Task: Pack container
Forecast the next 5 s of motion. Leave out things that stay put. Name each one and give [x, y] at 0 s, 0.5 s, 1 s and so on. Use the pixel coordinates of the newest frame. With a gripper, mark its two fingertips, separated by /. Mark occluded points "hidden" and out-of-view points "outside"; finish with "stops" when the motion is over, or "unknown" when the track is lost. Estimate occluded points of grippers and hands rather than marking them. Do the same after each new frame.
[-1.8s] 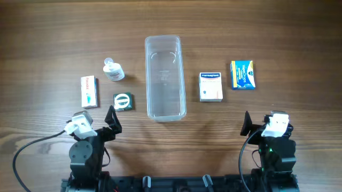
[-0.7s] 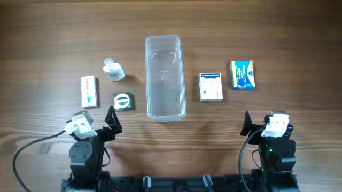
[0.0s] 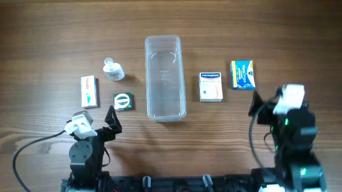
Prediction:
blue VapoDrops box: [243, 75] [243, 75] [243, 75] [243, 75] [243, 75] [243, 75] [243, 75] [243, 75] [242, 75] [237, 59] [191, 53]
right gripper: [255, 91]/[283, 88] [251, 53]/[283, 59] [249, 50]/[280, 56] [246, 49]/[277, 54] [239, 56]/[273, 59] [236, 63]/[268, 66] [233, 67]/[264, 69] [231, 71]/[261, 73] [231, 76]/[257, 76] [227, 59]/[250, 59] [181, 54]/[204, 53]

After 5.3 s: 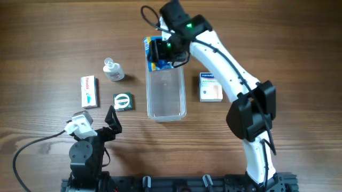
blue VapoDrops box: [158, 54] [159, 58] [161, 63] stops
right gripper: [148, 55]/[172, 53] [148, 59]/[172, 58] [150, 64]/[174, 64] [149, 65]/[174, 64] [146, 63]/[175, 64] [146, 59]/[176, 59] [151, 56]/[180, 55] [167, 54]/[198, 55] [183, 70]/[217, 72] [192, 84]/[226, 86] [196, 88]/[228, 88]

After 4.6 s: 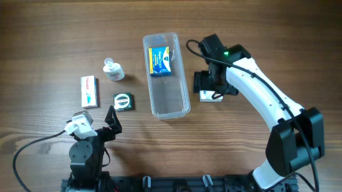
white Hansaplast box: [211, 87] [211, 87] [211, 87] [211, 87] [211, 87] [210, 86] [198, 69] [186, 52] [173, 42] [161, 52] [160, 55]
right gripper: [194, 89]/[227, 90] [197, 88]/[229, 88] [200, 87]/[230, 86] [200, 87]/[230, 85] [199, 87]/[228, 86] [200, 86]/[222, 86] [188, 70]/[211, 69] [176, 54]/[200, 52] [164, 45]/[188, 41] [152, 54]/[174, 51] [150, 57]/[172, 54]

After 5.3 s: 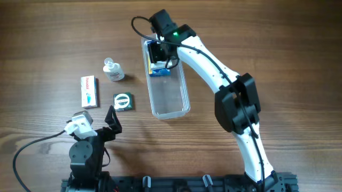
right gripper: [150, 56]/[172, 53] [145, 59]/[175, 55] [145, 55]/[175, 50] [159, 51]/[192, 46] [198, 61]/[240, 55] [222, 70]/[267, 61] [243, 68]/[285, 57] [237, 89]/[272, 85] [239, 95]/[272, 93] [241, 101]/[273, 101] [244, 103]/[277, 103]

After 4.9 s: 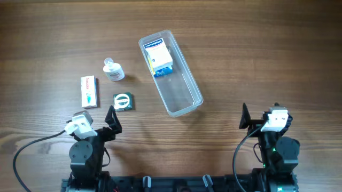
left gripper: [112, 106]/[83, 111] [112, 106]/[83, 111] [112, 106]/[83, 111] [108, 94]/[77, 100] [103, 75]/[67, 80] [101, 52]/[67, 63] [98, 32]/[67, 50] [102, 32]/[82, 65] [113, 43]/[100, 75] [113, 47]/[107, 76] [113, 51]/[111, 77]

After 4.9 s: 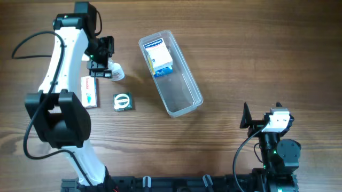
small white bottle: [113, 70] [113, 70] [113, 70] [113, 70] [113, 70] [118, 63] [125, 50] [153, 38] [173, 49] [175, 60] [177, 70]
left gripper: [113, 50]/[111, 77] [114, 54]/[112, 78] [114, 57]/[113, 78] [114, 60]/[112, 75] [113, 61]/[112, 73] [117, 55]/[116, 66] [123, 43]/[121, 55] [152, 32]/[146, 45] [173, 42]/[165, 53] [176, 52]/[168, 61] [179, 62]/[171, 70]

